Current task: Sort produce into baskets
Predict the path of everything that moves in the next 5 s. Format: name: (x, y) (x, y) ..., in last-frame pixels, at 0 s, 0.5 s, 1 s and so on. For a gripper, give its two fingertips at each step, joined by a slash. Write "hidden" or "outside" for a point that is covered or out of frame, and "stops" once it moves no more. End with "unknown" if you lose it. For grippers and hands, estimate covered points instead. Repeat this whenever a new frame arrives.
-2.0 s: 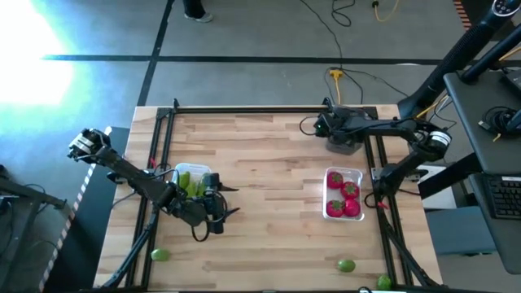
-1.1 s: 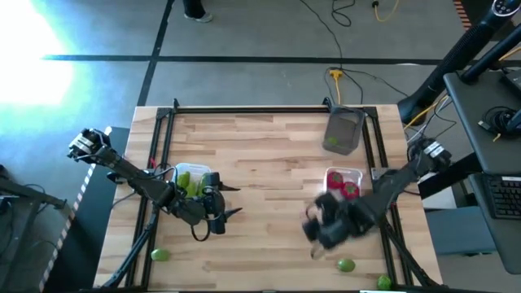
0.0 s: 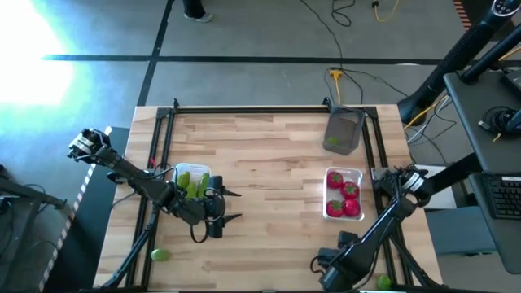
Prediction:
green lime: hidden hidden hidden hidden hidden hidden (337, 126) (341, 126) (347, 126) stops
robot's right gripper: (342, 277)/(344, 258) (344, 274)/(345, 258) (346, 273)/(346, 262) (298, 219)/(301, 210) (316, 133)/(324, 129) (330, 127)/(338, 126) (328, 126)/(339, 125) (305, 143)/(318, 139) (310, 250)/(319, 244) (358, 291)/(368, 282) (384, 288)/(393, 273)

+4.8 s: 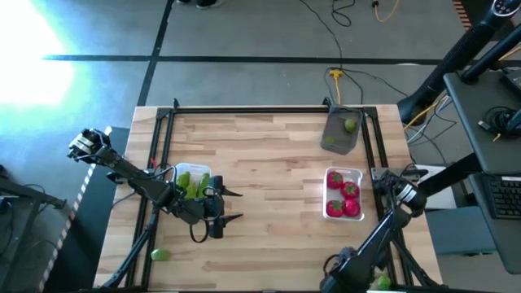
green lime: (384, 282) (384, 282) hidden (383, 282) (375, 272) hidden hidden hidden (364, 252) hidden hidden
robot's right gripper: (372, 287)/(383, 274) (388, 291)/(395, 275) (394, 291)/(398, 280) (388, 290)/(390, 282) (378, 279)/(381, 272) (365, 267)/(369, 259) (369, 273)/(379, 256) (366, 272)/(372, 252) (362, 265)/(366, 250) (343, 251)/(346, 243) (327, 177)/(334, 172)

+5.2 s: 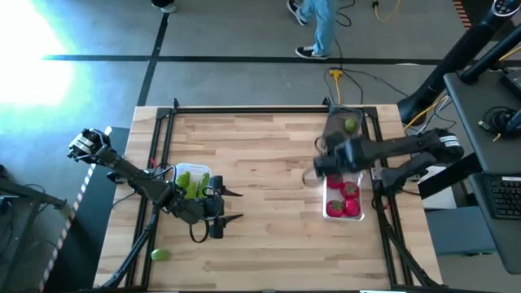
robot's left gripper: (243, 197)/(244, 214) (244, 197)/(245, 214) (244, 197)/(245, 214) (245, 199)/(246, 216) (247, 228)/(243, 244) (211, 277)/outside (156, 257)/(156, 274) (160, 246)/(159, 262) (160, 253)/(160, 262) (215, 244)/(214, 253) (262, 198)/(263, 206)
robot's right gripper: (332, 152)/(339, 148) (336, 122)/(343, 122) (331, 127)/(339, 127) (326, 123)/(339, 122) (303, 140)/(314, 132) (288, 189)/(293, 177) (274, 191)/(277, 179) (273, 190)/(277, 178) (277, 192)/(280, 179) (276, 214)/(277, 201) (281, 230)/(282, 217)

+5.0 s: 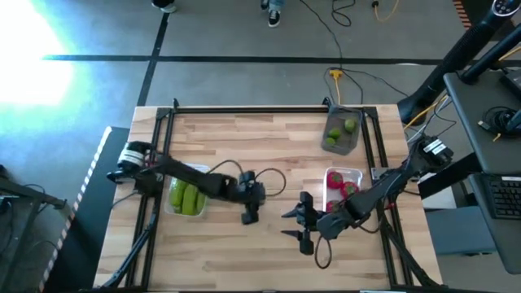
robot's left gripper: (262, 198)/(263, 206) (266, 185)/(268, 194) (266, 181)/(268, 196) (252, 177)/(254, 192) (239, 181)/(239, 196) (227, 176)/(227, 192) (221, 176)/(221, 193) (218, 174)/(217, 192) stops
robot's right gripper: (281, 230)/(282, 217) (278, 224)/(280, 212) (276, 213)/(279, 199) (265, 200)/(269, 183) (259, 196)/(260, 182) (254, 193)/(256, 184) (289, 147)/(295, 139) (334, 128)/(344, 127) (338, 132)/(347, 133) (331, 127)/(346, 127) (318, 139)/(331, 136)

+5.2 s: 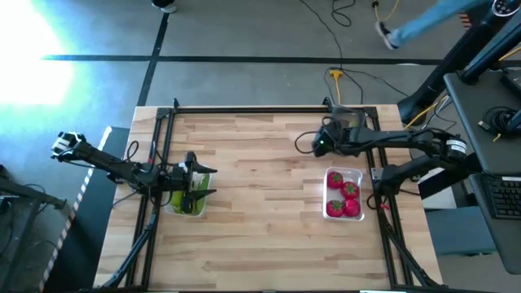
robot's left gripper: (217, 173)/(217, 190) (217, 173)/(217, 191) (217, 183)/(215, 200) (216, 179)/(214, 196) (214, 175)/(213, 191) (211, 170)/(211, 182) (205, 170)/(204, 180) (204, 167)/(204, 176) (205, 170)/(205, 179) stops
robot's right gripper: (323, 142)/(336, 138) (322, 133)/(333, 130) (283, 175)/(288, 164) (282, 198)/(284, 186) (318, 165)/(319, 160) (332, 170)/(332, 170) (336, 172)/(336, 172) (332, 175)/(332, 175) stops

